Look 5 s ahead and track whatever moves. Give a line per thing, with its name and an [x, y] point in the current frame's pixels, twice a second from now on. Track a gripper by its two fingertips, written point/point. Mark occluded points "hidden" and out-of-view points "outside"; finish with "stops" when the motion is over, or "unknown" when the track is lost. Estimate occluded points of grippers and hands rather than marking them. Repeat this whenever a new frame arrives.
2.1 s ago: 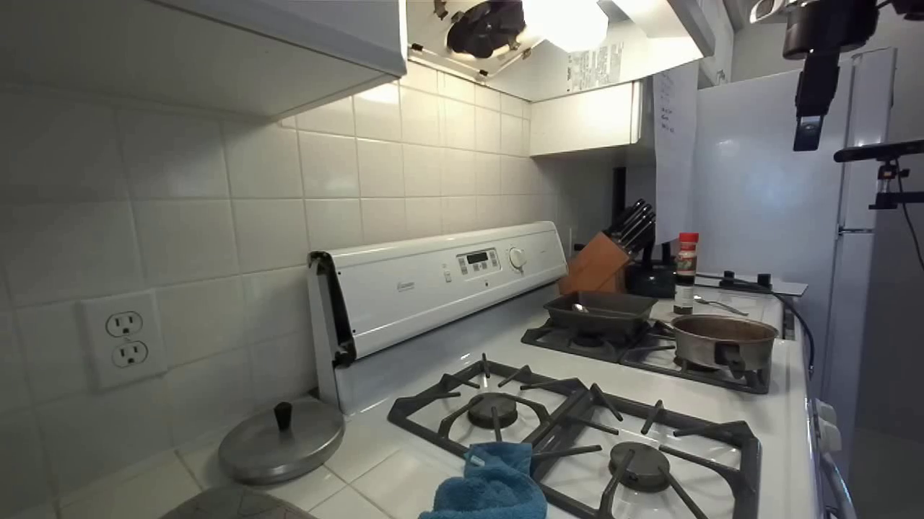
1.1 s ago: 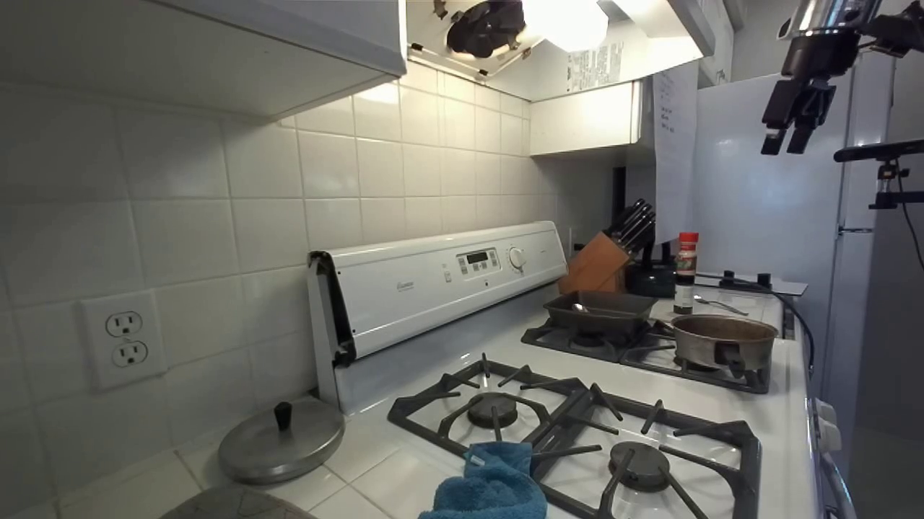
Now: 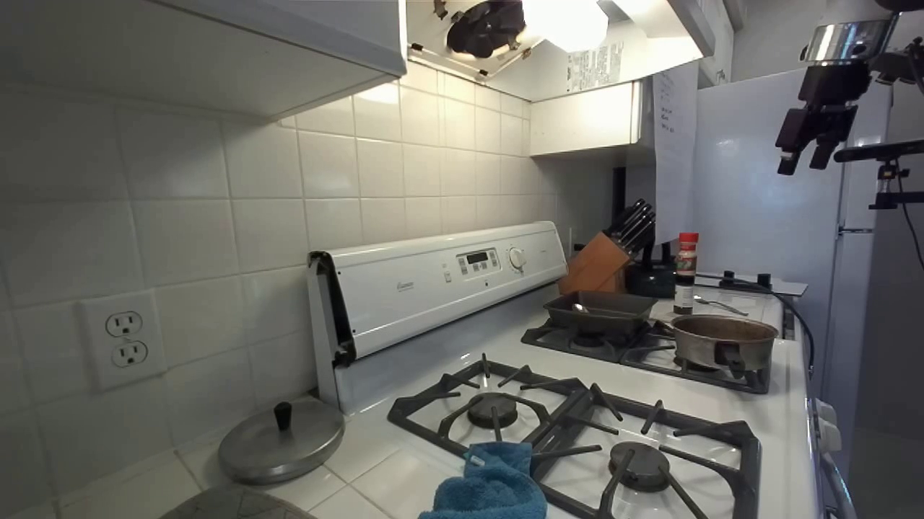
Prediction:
gripper: [816, 168]/[786, 174] [820, 176]/[785, 181] [800, 190]/[763, 194] [782, 200]/[747, 205] [778, 213]/[744, 221] [777, 213]/[744, 222] [758, 223]/[725, 227] [733, 225]/[704, 229] [712, 228]/[686, 231] [701, 234]/[682, 237] [695, 237]/[682, 239]

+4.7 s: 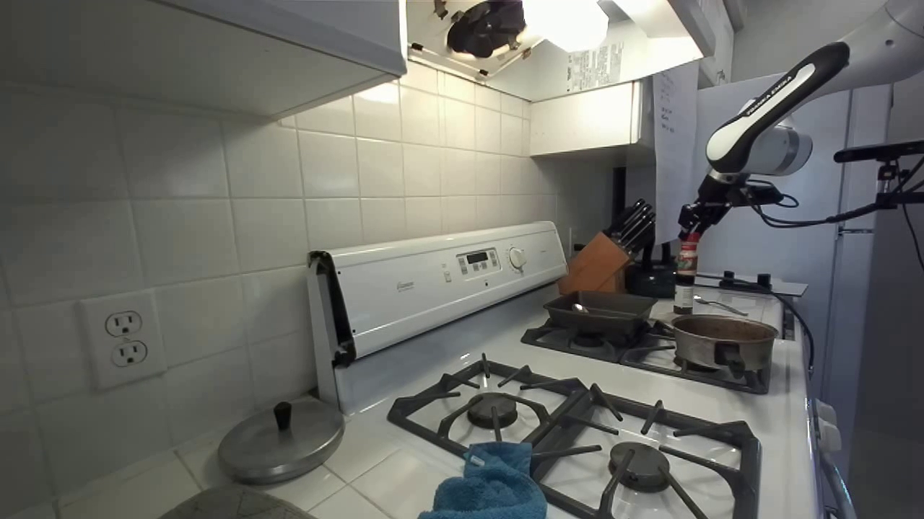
red-capped spice jar: [687, 252] [697, 253] [707, 253] [720, 265] [727, 282] [728, 295] stops
gripper: [696, 237]/[683, 239] [694, 234]/[681, 236] [708, 232]/[696, 234] [726, 247]/[714, 250] [732, 265]/[720, 268] [733, 280]/[721, 283] [734, 280]/[720, 284] [741, 272]/[717, 279] [733, 253]/[709, 259] [717, 258]/[694, 263] [707, 266]/[686, 269]

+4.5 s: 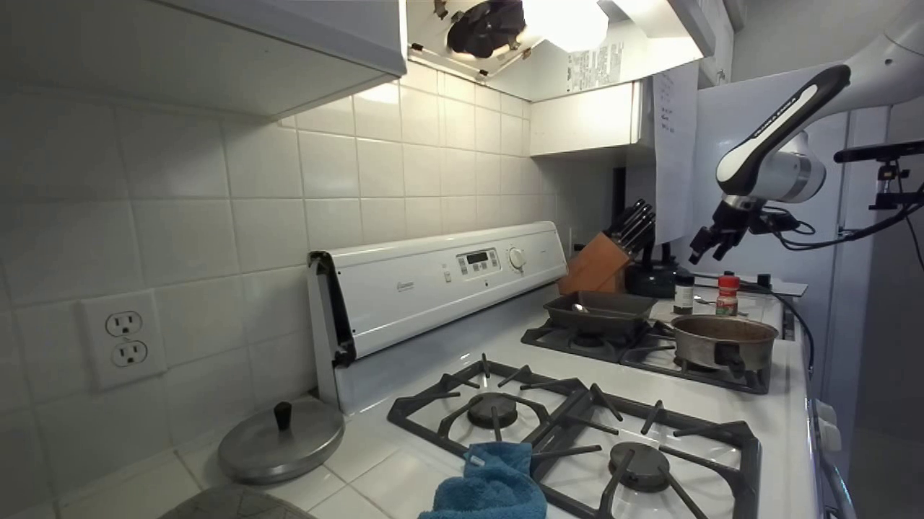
black-capped spice jar with white label: [684, 293] [684, 293] [684, 293] [684, 293] [686, 282] [687, 254] [699, 247] [714, 246] [727, 246] stops
gripper: [716, 259]/[694, 263] [706, 266]/[685, 269] [696, 272]/[677, 275] [689, 278]/[679, 280] [693, 268]/[682, 270] [694, 237]/[683, 239] [708, 225]/[697, 228] [723, 226]/[712, 229] [735, 228]/[724, 231] stops

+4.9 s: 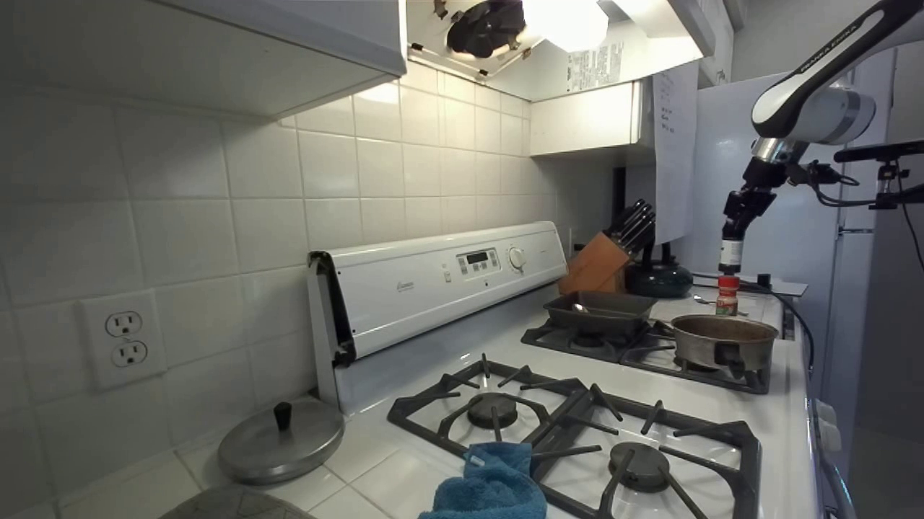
black-capped spice jar with white label: [732, 249] [733, 250] [733, 251] [733, 251] [733, 252] [733, 252] [733, 252] [732, 253] [733, 270] [738, 314] [738, 319]

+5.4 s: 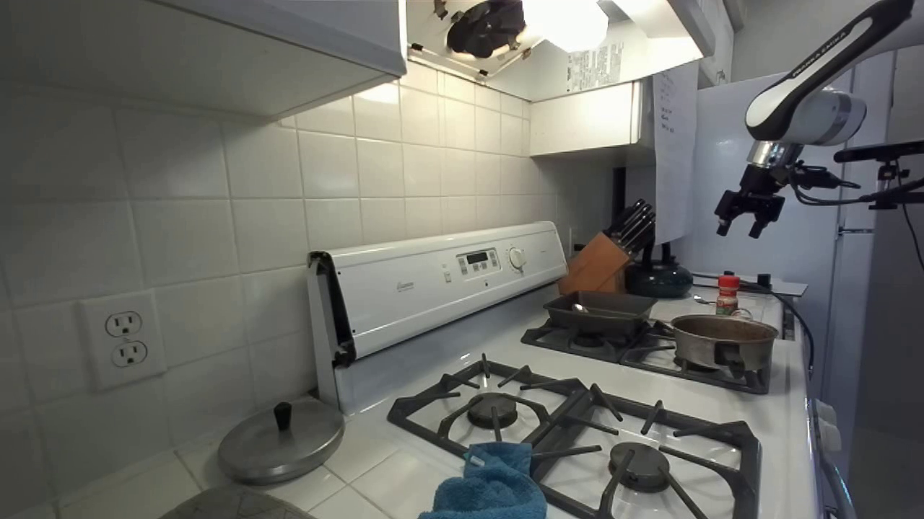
gripper: [753, 237]/[723, 236] [768, 252]/[728, 252] [765, 274]/[724, 275] [764, 279]/[724, 280] [765, 295]/[724, 297] [755, 311]/[715, 313] [758, 313]/[720, 319] [755, 319]/[736, 324] [753, 320]/[737, 323] [759, 317]/[732, 323] [760, 316]/[725, 325]

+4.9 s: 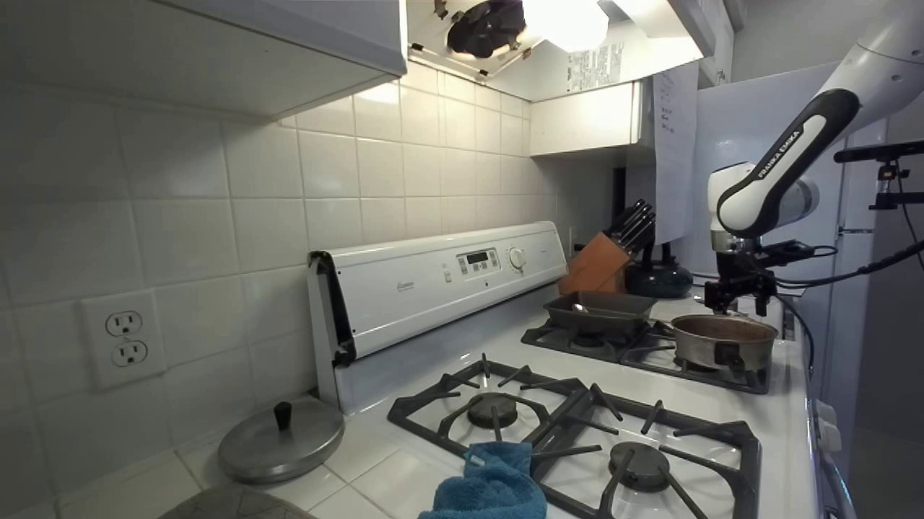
black-capped spice jar with white label: [739, 321] [739, 321] [741, 321] [736, 315] [731, 300] [728, 288] [733, 274] [739, 264] [744, 259] [748, 256] [752, 252]
gripper: [760, 315]/[725, 324] [767, 322]/[731, 332] [765, 331]/[742, 337] [762, 328]/[743, 333] [756, 308]/[738, 312] [753, 299]/[736, 299] [758, 283]/[740, 279] [770, 267]/[752, 261] [768, 268]/[750, 262] [774, 266]/[755, 260] [782, 257]/[763, 249]

